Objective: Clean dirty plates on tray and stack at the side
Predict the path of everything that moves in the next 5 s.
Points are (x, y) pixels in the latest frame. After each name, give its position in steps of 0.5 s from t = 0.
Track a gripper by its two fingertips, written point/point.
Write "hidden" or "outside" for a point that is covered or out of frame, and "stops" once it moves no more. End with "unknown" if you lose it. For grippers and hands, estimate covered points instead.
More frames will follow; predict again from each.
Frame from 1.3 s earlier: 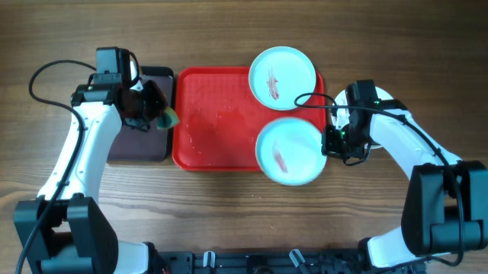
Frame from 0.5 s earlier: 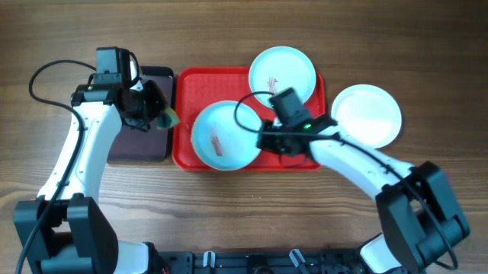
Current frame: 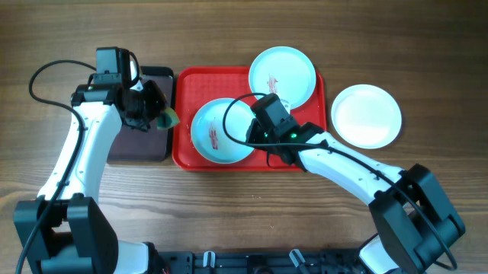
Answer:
green and yellow sponge: (168, 118) (180, 121) (192, 125) (204, 128) (208, 136) (230, 136) (227, 144) (224, 151) (220, 144) (218, 136) (229, 141)
robot's left gripper: (163, 107)/(163, 107) (163, 107)/(163, 107) (180, 110)/(180, 110) (203, 117)/(203, 117) (214, 127)/(214, 127) (231, 126)/(231, 126) (207, 118)/(207, 118) (223, 142)/(223, 142) (243, 128)/(243, 128) (201, 130)/(201, 130) (209, 142)/(209, 142)
robot's right gripper: (248, 133)/(261, 137) (251, 124)/(264, 123) (254, 127)/(254, 127) (254, 129)/(254, 129) stops

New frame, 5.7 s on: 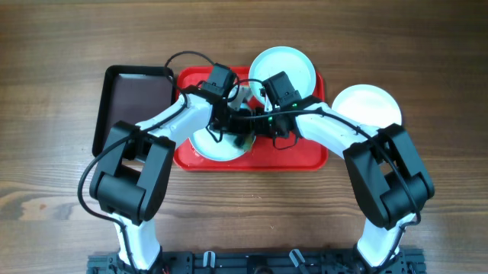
green and yellow sponge: (245, 142) (230, 123) (209, 139) (215, 133) (221, 126) (211, 131) (229, 147) (243, 124) (228, 139) (222, 148) (236, 135)
robot's left gripper: (249, 128)/(249, 128) (219, 114)/(219, 114) (202, 130)/(202, 130) (217, 142)/(217, 142) (239, 122)/(239, 122) (200, 125)/(200, 125) (231, 138)/(231, 138) (237, 116)/(238, 116) (191, 132)/(191, 132) (227, 147)/(227, 147) (239, 114)/(239, 114)

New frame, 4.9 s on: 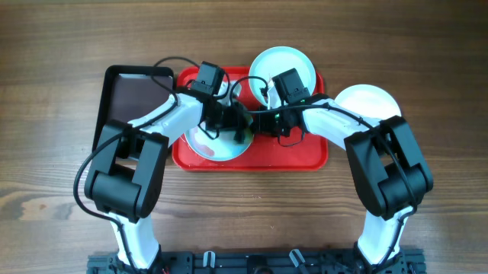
light blue plate with red smear: (219, 129) (214, 136) (220, 135) (219, 130) (221, 131) (232, 123) (249, 108) (263, 92) (266, 68) (271, 68) (266, 107)
green and yellow sponge: (244, 135) (204, 136) (223, 152) (235, 143) (209, 108) (197, 97) (202, 105) (204, 110) stops
robot's left gripper: (244, 123)/(244, 123) (193, 129)/(193, 129) (222, 144)/(222, 144) (243, 139)/(243, 139) (206, 83)/(206, 83) (189, 84)/(189, 84) (197, 99)/(198, 99) (203, 98)/(204, 98) stops
robot's right gripper: (251, 130)/(251, 130) (248, 132)/(248, 132) (251, 130)/(251, 130) (251, 130)/(252, 130) (251, 130)/(252, 131) (277, 126)/(278, 126) (296, 111)/(296, 111) (298, 101)/(298, 100) (295, 83)/(296, 83) (297, 83)/(297, 83) (291, 112)/(291, 112)

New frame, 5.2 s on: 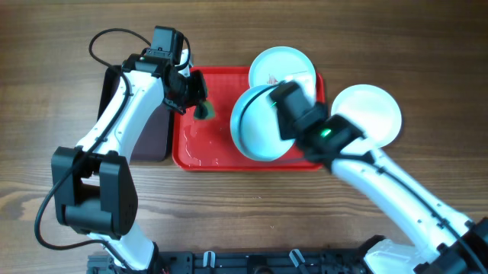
light blue plate with red smear: (264, 123) (335, 94) (375, 103) (366, 115) stops
light blue plate with red smear: (282, 78) (282, 78) (282, 78) (282, 78) (282, 78) (282, 78) (279, 86) (258, 114) (252, 119) (251, 119) (248, 118)
robot's right gripper: (299, 110)/(299, 110) (376, 105)/(377, 105) (408, 120)/(409, 120) (391, 116)/(397, 121) (328, 88)/(335, 91) (305, 98)/(312, 102) (297, 106)/(304, 109) (277, 139)/(283, 140) (272, 102)/(290, 99) (275, 104)/(278, 103) (274, 119)/(282, 120)

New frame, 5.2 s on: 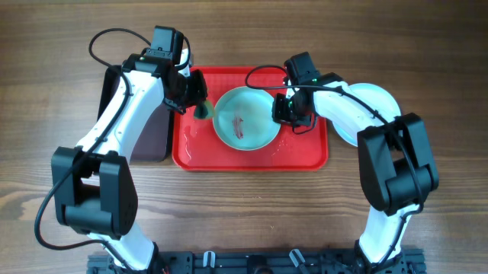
light blue plate with red smear: (247, 118) (243, 114) (240, 113) (239, 114) (237, 114) (237, 120) stops
green and yellow sponge: (204, 110) (214, 115) (227, 121) (241, 123) (228, 110) (228, 139) (246, 119) (251, 119) (253, 123) stops
robot's left gripper: (203, 98)/(203, 98) (219, 99)/(220, 99) (225, 110)/(225, 110) (251, 114)/(251, 114) (220, 103)/(220, 103) (233, 132)/(233, 132) (252, 110)/(252, 110) (216, 115)/(216, 115) (250, 130)/(250, 130) (233, 102)/(233, 102) (213, 122)/(213, 122)
robot's right gripper: (276, 120)/(279, 120) (273, 117)/(273, 117) (271, 117)/(271, 117) (271, 117)/(271, 117) (269, 117)/(269, 117) (269, 118)/(269, 118) (269, 118)/(269, 118) (268, 119)/(268, 119) (268, 119)/(268, 119) (268, 119)/(269, 119) (264, 121)/(265, 121)

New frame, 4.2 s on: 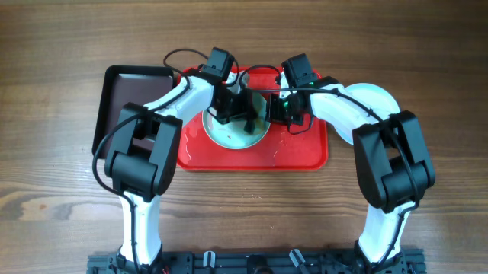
green and yellow sponge: (254, 125) (252, 125) (250, 125) (249, 126) (251, 129) (253, 132) (250, 133) (227, 124) (214, 122) (212, 110) (207, 81)
robot's left gripper: (255, 116)/(255, 116) (215, 109)/(215, 109) (222, 124)/(223, 124) (250, 115)/(250, 115) (218, 105)/(218, 105) (236, 123)/(236, 123) (256, 123)/(256, 123) (214, 107)/(214, 107) (210, 117)/(210, 117) (216, 114)/(216, 114) (208, 69)/(208, 69)

